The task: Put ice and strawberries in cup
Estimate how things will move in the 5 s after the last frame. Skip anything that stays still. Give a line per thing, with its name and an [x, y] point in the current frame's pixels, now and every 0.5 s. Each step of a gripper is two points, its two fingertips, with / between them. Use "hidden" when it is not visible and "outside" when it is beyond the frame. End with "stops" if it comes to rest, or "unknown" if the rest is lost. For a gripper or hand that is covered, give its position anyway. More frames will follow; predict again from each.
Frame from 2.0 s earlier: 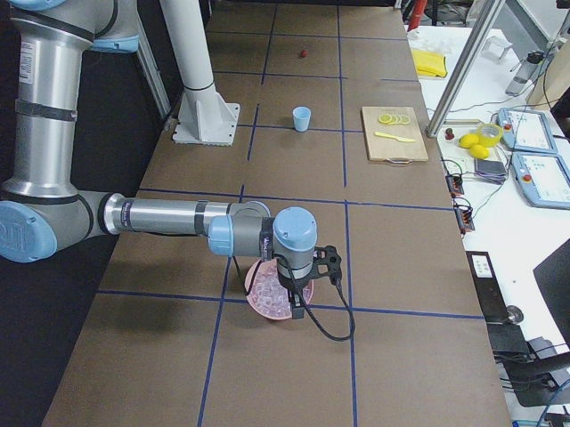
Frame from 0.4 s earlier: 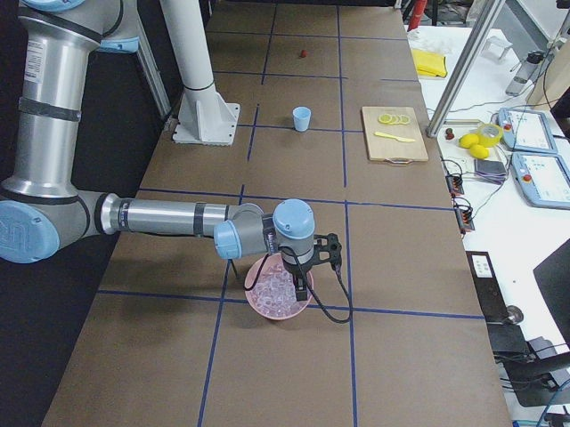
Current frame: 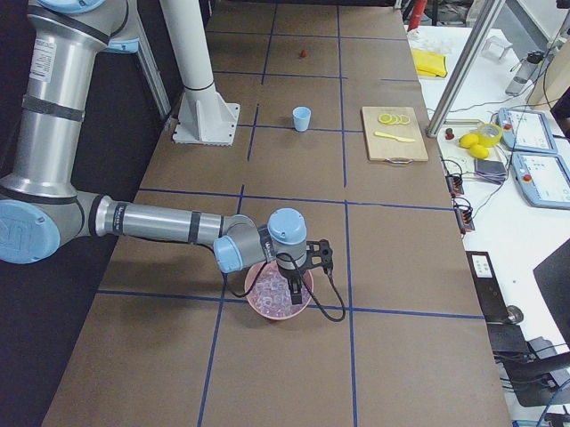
clear ice cube: [295, 296] [295, 296] [295, 296] [295, 296] [295, 296] [302, 278] [316, 241] [330, 204] [326, 162] [317, 138] [309, 118]
left gripper: [297, 303]/[296, 292] [295, 301]/[295, 293] [294, 299]/[294, 293] [294, 298]/[294, 293] [295, 297]/[295, 293] [302, 280]/[302, 276] [316, 242]/[317, 239] [329, 204]/[331, 202] [325, 163]/[326, 161] [317, 138]/[319, 137] [308, 118]/[310, 118]

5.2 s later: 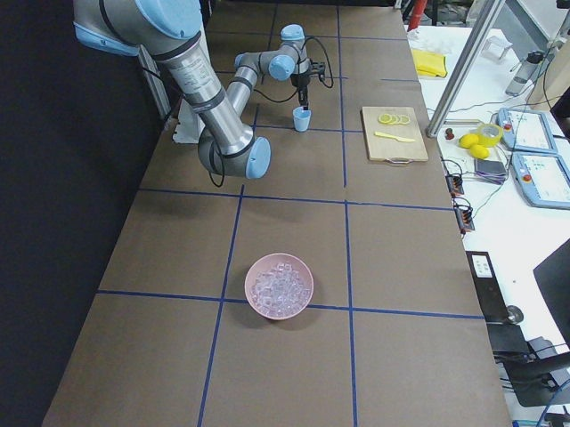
left gripper: [304, 109]/[306, 109] [303, 110]/[307, 110] [303, 112]/[308, 112] [305, 120]/[311, 119] [320, 162]/[325, 157] [318, 209]/[325, 205] [311, 248]/[320, 244] [303, 262]/[313, 259] [288, 267]/[304, 271] [273, 272]/[294, 283] [265, 276]/[286, 290]

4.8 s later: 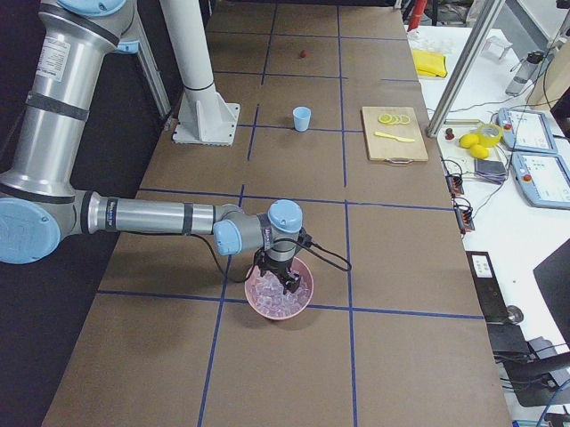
clear ice cube: [275, 283] [275, 283] [276, 282] [279, 278] [291, 261] [310, 234] [314, 181] [310, 153] [305, 134] [299, 115] [297, 108]
left gripper: [264, 275]/[288, 291] [266, 278]/[283, 289] [269, 279]/[281, 287] [274, 275]/[283, 282] [287, 259]/[295, 263] [307, 236]/[313, 234] [313, 183]/[316, 181] [309, 154]/[312, 153] [303, 134]/[307, 134] [298, 115]/[301, 115] [296, 108]/[300, 108]

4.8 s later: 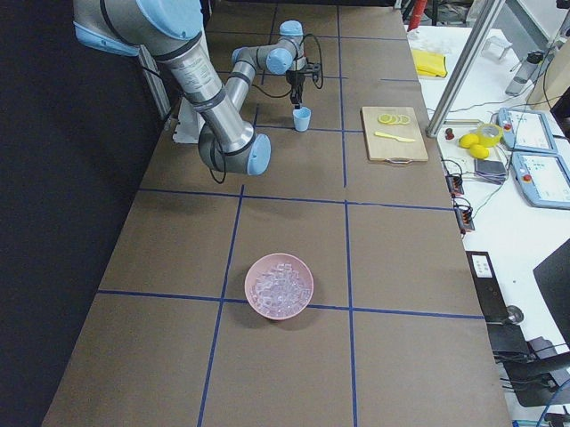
left gripper: [296, 108]/[299, 108] [297, 110]/[301, 110] [299, 112]/[303, 112] [306, 138]/[311, 136] [315, 173]/[321, 169] [315, 208]/[320, 203] [304, 244]/[307, 237] [293, 277]/[294, 268] [284, 300]/[284, 290] [280, 311]/[280, 300] [281, 310]/[280, 300]

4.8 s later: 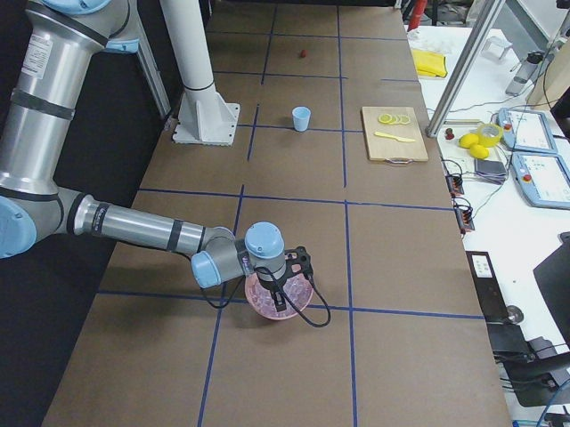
clear ice cube: hidden hidden [280, 304] [295, 269] [315, 221] [317, 181] [313, 142] [308, 111] [302, 111] [299, 110] hidden
left gripper: [281, 310]/[281, 300] [281, 309]/[280, 301] [280, 307]/[280, 301] [294, 271]/[295, 267] [314, 223]/[317, 220] [316, 182]/[319, 180] [312, 143]/[314, 141] [307, 112]/[310, 110] [301, 111]/[304, 110] [303, 113]/[306, 113] [313, 120]/[316, 118]

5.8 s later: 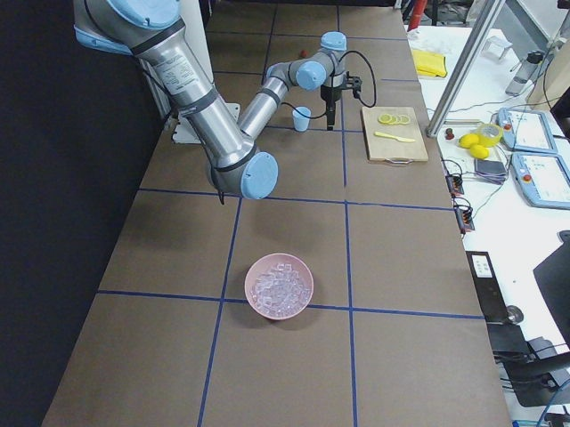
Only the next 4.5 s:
left gripper: [330, 130]/[332, 125] [344, 163]/[349, 158] [329, 218]/[332, 211] [308, 277]/[309, 267] [300, 301]/[299, 290] stops
right gripper: outside outside outside [322, 12]/[322, 8] [318, 21]/[319, 18] [313, 38]/[313, 34] [308, 53]/[308, 49] [306, 54]/[306, 50] stops

